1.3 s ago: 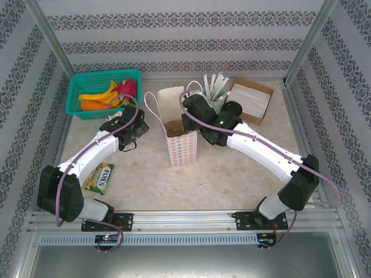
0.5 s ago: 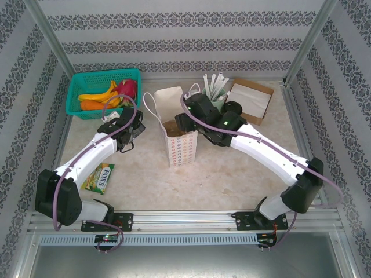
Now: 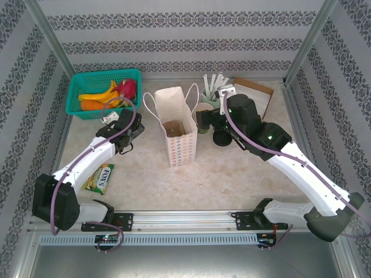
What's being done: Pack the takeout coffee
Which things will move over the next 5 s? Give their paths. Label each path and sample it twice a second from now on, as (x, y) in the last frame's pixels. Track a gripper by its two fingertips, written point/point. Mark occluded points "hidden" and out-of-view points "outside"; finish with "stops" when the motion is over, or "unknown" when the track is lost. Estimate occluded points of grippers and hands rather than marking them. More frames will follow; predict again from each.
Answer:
green coffee cup with black lid: hidden hidden hidden (231, 114) (231, 114) (231, 114) (235, 118) (240, 132) (226, 148) (221, 154) (220, 155)
robot's left gripper: (118, 140)/(135, 126) (119, 137)/(136, 124) (120, 135)/(137, 123) (121, 134)/(139, 123) (121, 132)/(139, 121) (121, 133)/(139, 122) (123, 133)/(140, 123) (129, 127)/(148, 120) (121, 112)/(141, 104) (117, 112)/(138, 106) (118, 113)/(139, 107)
robot's right gripper: (200, 112)/(224, 106) (228, 114)/(250, 115) (229, 112)/(249, 116) (224, 110)/(242, 110) (225, 112)/(244, 111) (224, 112)/(242, 111) (226, 111)/(242, 111) (234, 128)/(251, 131) (223, 145)/(239, 147) (212, 152)/(231, 152) (212, 152)/(233, 151)

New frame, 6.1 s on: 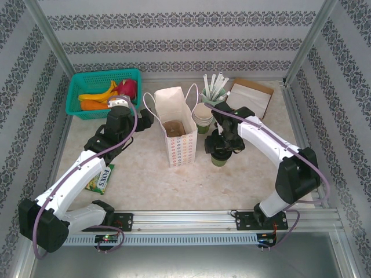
green coffee cup with black lid: (220, 155) (221, 155) (222, 156) (223, 156) (223, 155) (225, 154) (230, 157) (230, 158) (229, 158) (229, 158) (233, 160)
robot's left gripper: (127, 116)/(148, 112) (126, 116)/(148, 112) (127, 116)/(148, 112) (127, 116)/(148, 113) (127, 116)/(148, 113) (126, 117)/(147, 113) (118, 104)/(139, 98) (130, 83)/(151, 82) (142, 85)/(156, 89) (160, 89)/(166, 94) (164, 97)/(164, 97)
robot's right gripper: (211, 152)/(232, 150) (211, 154)/(232, 151) (213, 156)/(235, 153) (214, 156)/(235, 153) (214, 156)/(235, 153) (217, 155)/(236, 152) (223, 159)/(242, 156) (222, 159)/(240, 156) (221, 158)/(240, 156) (220, 160)/(239, 156) (227, 163)/(247, 159)

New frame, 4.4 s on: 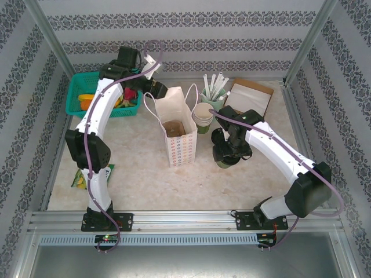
printed paper takeout bag: (176, 129) (178, 131) (178, 134) (177, 136) (180, 134) (179, 134) (181, 134) (183, 135) stops
green coffee cup with black lid: (228, 158) (232, 159) (227, 150) (204, 131) (185, 122) (182, 129) (184, 131) (188, 131) (188, 134) (188, 137) (189, 140)
brown cardboard cup carrier: (177, 138) (178, 140) (177, 145) (177, 147) (180, 145) (180, 145) (181, 145) stops
robot's left gripper: (157, 86)/(166, 92) (164, 94)/(165, 94) (160, 104)/(160, 104) (161, 107)/(161, 107) (161, 106)/(161, 106) (162, 106)/(162, 106) (165, 106)/(165, 106) stops
robot's right gripper: (220, 159)/(239, 156) (226, 163)/(245, 160) (224, 156)/(245, 152) (205, 135)/(226, 129) (183, 127)/(203, 119) (174, 133)/(193, 125) (176, 136)/(194, 128) (181, 136)/(199, 128) (181, 138)/(199, 130) (181, 141)/(199, 132) (183, 145)/(199, 135)

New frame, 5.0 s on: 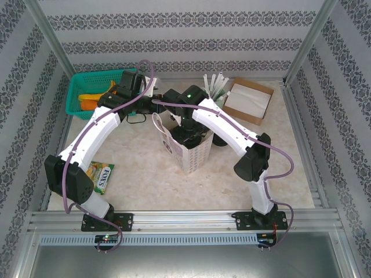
robot's right gripper: (184, 145)/(200, 135) (187, 150)/(203, 141) (186, 151)/(203, 143) (185, 151)/(202, 143) (185, 151)/(201, 143) (183, 149)/(199, 142) (183, 151)/(199, 143) (183, 151)/(200, 144) (184, 152)/(201, 144) (184, 152)/(201, 144) (186, 154)/(203, 146)

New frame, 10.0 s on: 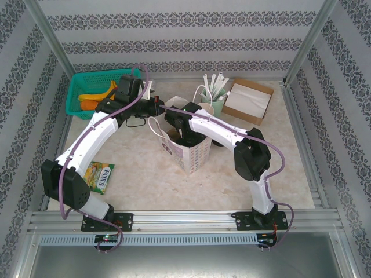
robot's right gripper: (185, 157)/(201, 150) (180, 154)/(199, 147) (179, 150)/(199, 142) (178, 144)/(199, 137) (175, 137)/(196, 129) (182, 136)/(204, 128) (189, 141)/(209, 132) (204, 150)/(223, 144) (209, 166)/(223, 162) (200, 156)/(213, 153) (201, 144)/(215, 143)

